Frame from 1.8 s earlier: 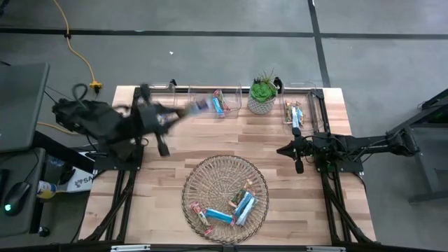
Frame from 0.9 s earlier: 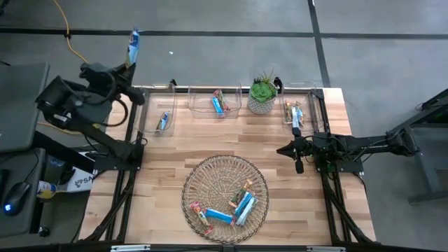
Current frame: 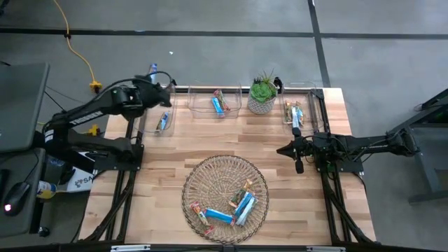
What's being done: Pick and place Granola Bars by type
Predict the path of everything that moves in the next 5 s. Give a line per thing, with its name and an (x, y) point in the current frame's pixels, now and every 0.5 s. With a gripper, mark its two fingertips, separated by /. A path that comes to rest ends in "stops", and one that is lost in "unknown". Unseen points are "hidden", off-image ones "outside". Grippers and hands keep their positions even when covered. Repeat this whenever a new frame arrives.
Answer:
blue granola bar: (153, 75) hidden hidden hidden (163, 119) stops
robot's left gripper: (148, 87)/(151, 88) (155, 99)/(157, 99) (160, 106)/(162, 107) (162, 117)/(164, 118) (162, 120)/(167, 121) (161, 110)/(169, 112) (164, 100)/(171, 102) (175, 110)/(170, 115) (172, 137)/(163, 144) (177, 172)/(164, 181) (187, 199)/(175, 211)

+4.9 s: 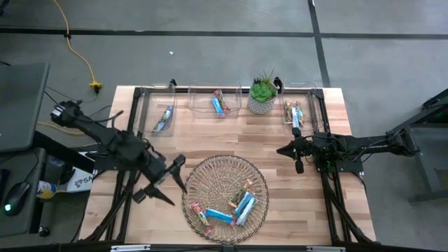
granola bar with red ends: (202, 218) (202, 218) (202, 218) (202, 218) (202, 218) (202, 218) (202, 218) (203, 219) (207, 223) (224, 239) (241, 247)
robot's left gripper: (187, 195)/(175, 206) (185, 210)/(175, 222) (191, 224)/(182, 234) (202, 229)/(192, 236) (207, 211)/(198, 219) (206, 209)/(197, 216) (203, 208)/(195, 215) (200, 210)/(197, 213) (200, 216)/(198, 218) (223, 237)/(221, 240) outside

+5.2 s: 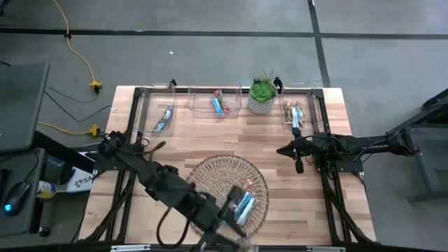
granola bar with red ends: (246, 247) (231, 116) (221, 54) (215, 36) (213, 55) (219, 69) (215, 83) hidden hidden (202, 101) (205, 103)
robot's left gripper: (252, 246)/(249, 251) (237, 119)/(240, 123) (213, 50)/(216, 52) (209, 44)/(211, 46) (204, 58)/(204, 61) (211, 72)/(211, 75) (209, 83)/(211, 84) (211, 97)/(213, 98) (212, 103)/(214, 104) (212, 104)/(219, 106) (216, 91)/(224, 94)

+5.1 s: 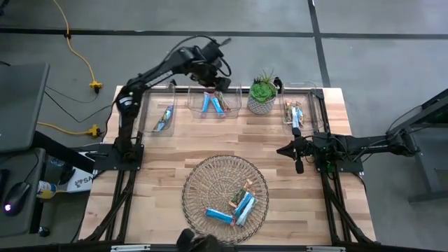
robot's left gripper: (215, 87)/(223, 90) (205, 75)/(212, 81) (190, 87)/(192, 96) (182, 120)/(179, 132) (191, 158)/(187, 172) (197, 183)/(192, 196) (198, 185)/(194, 197) (198, 187)/(193, 199) (211, 200)/(205, 211) (213, 207)/(206, 217) (217, 207)/(212, 218)

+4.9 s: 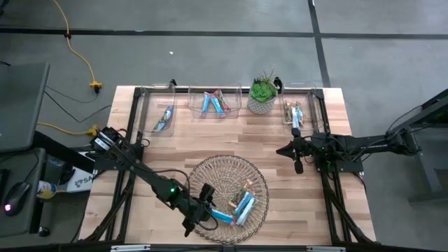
blue granola bar with pink ends: (219, 216) (219, 216) (219, 216) (220, 217) (220, 217) (220, 217) (217, 215) (216, 222) (228, 229) (255, 212) (273, 161)
robot's left gripper: (216, 206)/(210, 217) (217, 205)/(211, 215) (217, 207)/(212, 218) (216, 207)/(211, 218) (215, 211)/(211, 220) (214, 213)/(211, 218) (212, 209)/(209, 214) (209, 217)/(208, 220) (221, 224)/(218, 227) (247, 212)/(245, 216) (267, 163)/(267, 167)

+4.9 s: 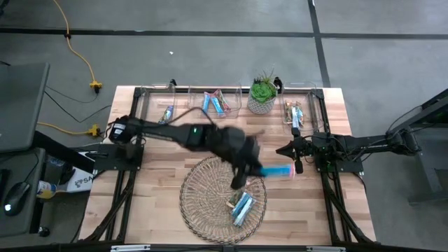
blue granola bar with pink ends: (276, 171) (261, 124) (247, 77) hidden hidden hidden hidden hidden (214, 103) stops
robot's left gripper: (266, 174)/(265, 178) (271, 141)/(271, 144) (241, 87)/(241, 90) (203, 57)/(206, 59) (199, 79)/(201, 79) (202, 96)/(205, 95) (207, 101)/(209, 100) (210, 101)/(212, 100) (210, 101)/(215, 100) (216, 99)/(222, 98) (217, 93)/(219, 94)

